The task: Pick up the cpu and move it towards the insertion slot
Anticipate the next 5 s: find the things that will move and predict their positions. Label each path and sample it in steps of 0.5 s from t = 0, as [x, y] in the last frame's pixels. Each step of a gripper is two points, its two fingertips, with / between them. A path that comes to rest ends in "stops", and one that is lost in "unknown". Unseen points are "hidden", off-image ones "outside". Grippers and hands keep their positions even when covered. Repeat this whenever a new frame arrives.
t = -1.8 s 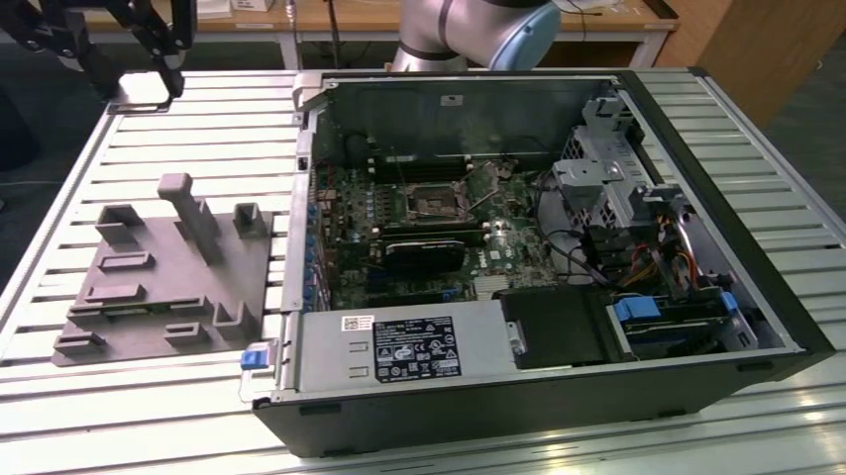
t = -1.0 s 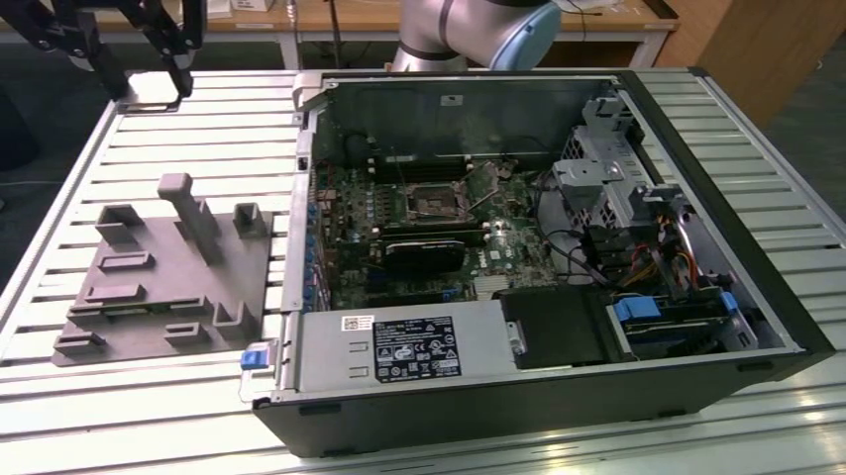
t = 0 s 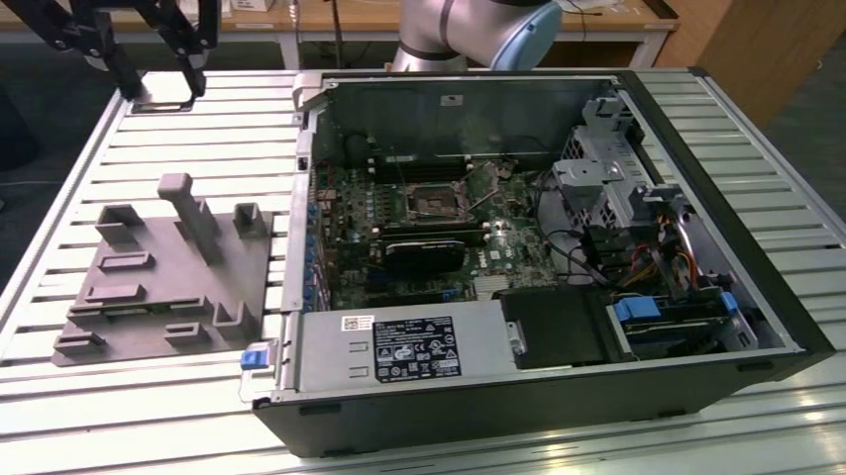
square silver CPU: [164, 91] [175, 91] [186, 90] [199, 90] [214, 90] [225, 90] [237, 90] [250, 90] [264, 90] [277, 90] [289, 89]
gripper: [196, 91]/[139, 92] [205, 91]/[148, 92] [219, 90]/[163, 92] [232, 90]/[176, 91] [244, 89]/[188, 90] [254, 90]/[199, 91] [266, 90]/[212, 91] [280, 90]/[226, 91] [295, 90]/[242, 91] [308, 90]/[255, 91] [319, 89]/[267, 91]

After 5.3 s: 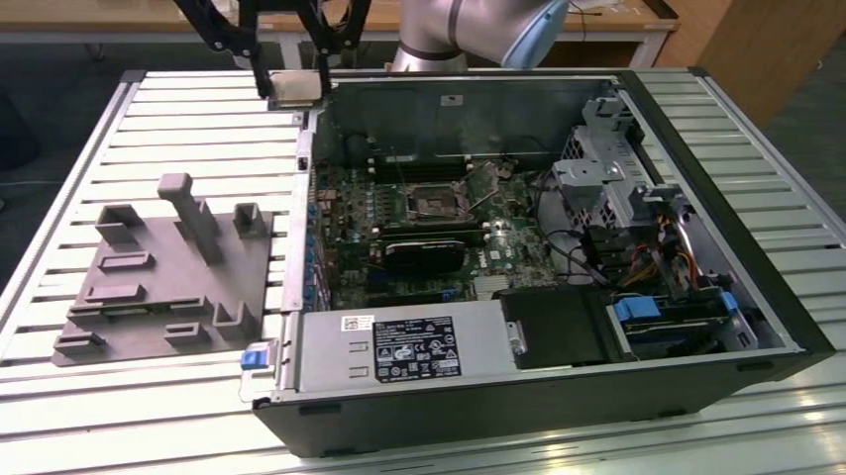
square silver CPU: [296, 88] [306, 88] [313, 87] [317, 85] [320, 82] [324, 80] [329, 77] [339, 76] [350, 74] [361, 72] [371, 70]
gripper: [325, 89]/[273, 91] [335, 90]/[283, 91] [343, 90]/[292, 91] [346, 87]/[295, 88] [347, 83]/[297, 84] [349, 80]/[299, 81] [355, 79]/[305, 80] [362, 76]/[314, 77] [372, 74]/[324, 75] [385, 73]/[338, 73] [397, 71]/[350, 72]

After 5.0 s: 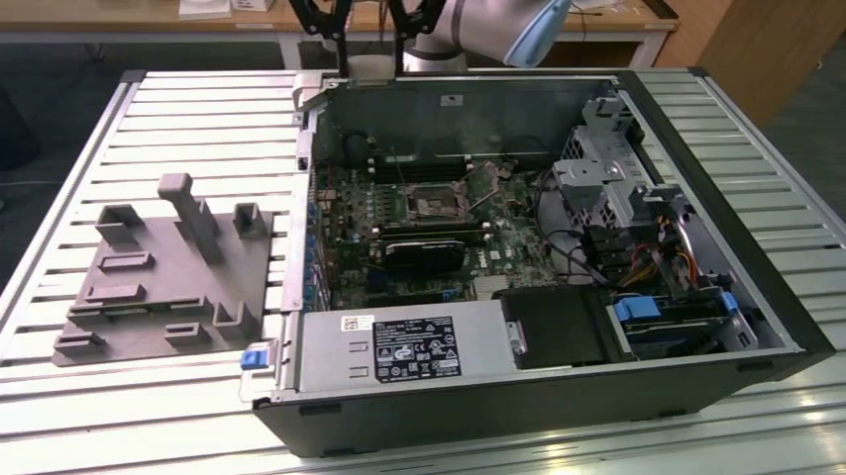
square silver CPU: [371, 70] [385, 69] [399, 69] [412, 69] [423, 68] [433, 68] [442, 67] [446, 66] stops
gripper: [397, 71]/[350, 72] [408, 69]/[363, 70] [420, 69]/[376, 69] [433, 69]/[389, 70] [444, 69]/[401, 70] [455, 69]/[412, 70] [463, 69]/[422, 69] [466, 66]/[425, 67] stops

